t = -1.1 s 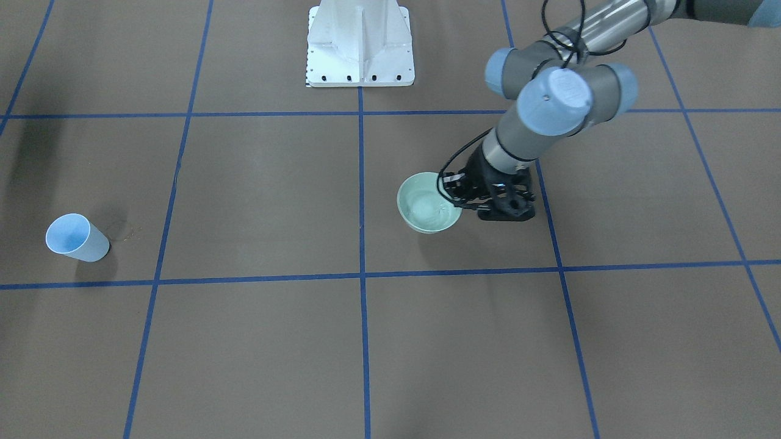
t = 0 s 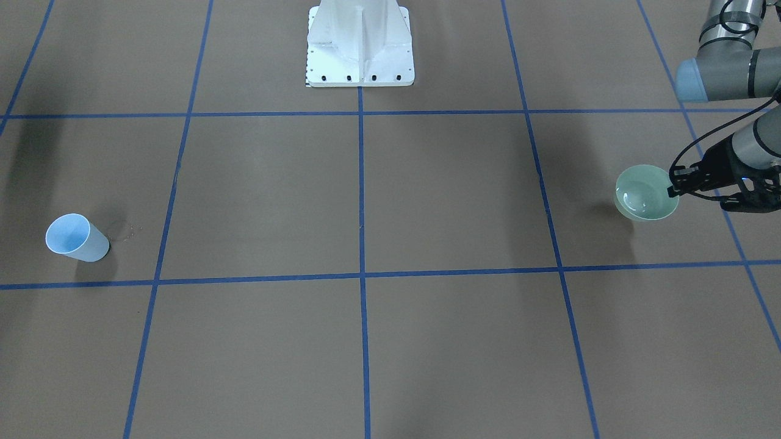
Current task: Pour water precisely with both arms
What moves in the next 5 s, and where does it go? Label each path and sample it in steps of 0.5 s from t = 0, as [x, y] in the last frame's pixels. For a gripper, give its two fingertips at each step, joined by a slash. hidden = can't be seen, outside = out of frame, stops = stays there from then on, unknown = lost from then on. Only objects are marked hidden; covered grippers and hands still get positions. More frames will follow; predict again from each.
robot's left gripper: [669, 195]/[668, 195] [679, 196]/[673, 196] [686, 198]/[666, 196] [749, 200]/[707, 197] outside/[771, 193] outside outside outside outside outside outside

